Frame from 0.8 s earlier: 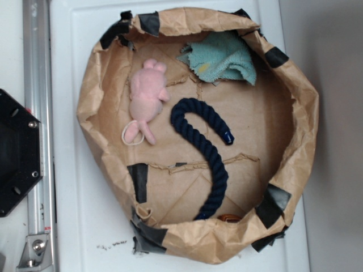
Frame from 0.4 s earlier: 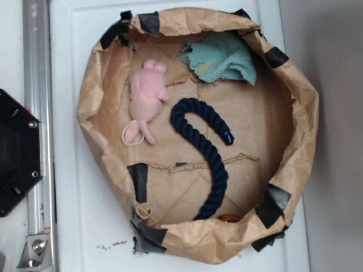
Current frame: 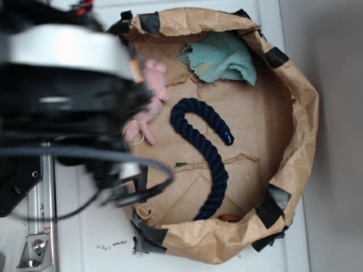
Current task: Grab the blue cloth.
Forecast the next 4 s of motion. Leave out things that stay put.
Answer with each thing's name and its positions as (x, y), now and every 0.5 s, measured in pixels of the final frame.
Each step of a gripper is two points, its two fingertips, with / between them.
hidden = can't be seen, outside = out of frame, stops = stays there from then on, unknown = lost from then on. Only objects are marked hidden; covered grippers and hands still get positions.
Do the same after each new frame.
black robot gripper: (102, 76)/(124, 156) (147, 69)/(178, 135) (187, 59)/(220, 115) (215, 44)/(239, 98) (221, 42)/(238, 85) (221, 53)/(227, 68) (222, 56)/(226, 65) (199, 79)/(201, 90) (184, 93)/(187, 105)

